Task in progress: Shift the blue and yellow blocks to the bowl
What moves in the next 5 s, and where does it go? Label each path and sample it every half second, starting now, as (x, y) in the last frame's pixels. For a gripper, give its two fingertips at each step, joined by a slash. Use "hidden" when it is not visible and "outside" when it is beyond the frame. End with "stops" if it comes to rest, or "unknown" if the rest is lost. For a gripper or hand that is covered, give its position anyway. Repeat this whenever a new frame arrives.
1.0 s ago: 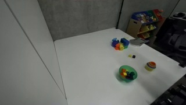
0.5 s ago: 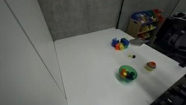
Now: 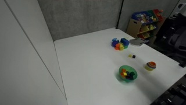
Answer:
gripper: (170, 36)/(163, 41) (155, 41)/(148, 45) (147, 45)/(139, 48) (143, 48)/(136, 49) (143, 50)/(135, 51) (140, 53)/(132, 53) (139, 55)/(131, 55) (138, 56)/(130, 55) (137, 56)/(130, 55) (136, 56)/(129, 54) (136, 57)/(128, 55)

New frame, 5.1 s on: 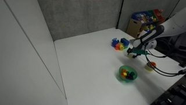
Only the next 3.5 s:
yellow block: (130, 56) (130, 56) (129, 56) (128, 56) (129, 62) (123, 74) (121, 72) (121, 72)
dark blue block: (134, 57) (133, 56) (131, 56) (130, 57) (132, 62) (128, 74) stops
gripper: (136, 57)/(128, 55) (133, 57)/(129, 56) (131, 56)/(127, 55) (131, 57)/(126, 56) (133, 61)/(129, 61) (139, 65)/(132, 65) (146, 59)/(138, 60) (157, 49)/(149, 52)

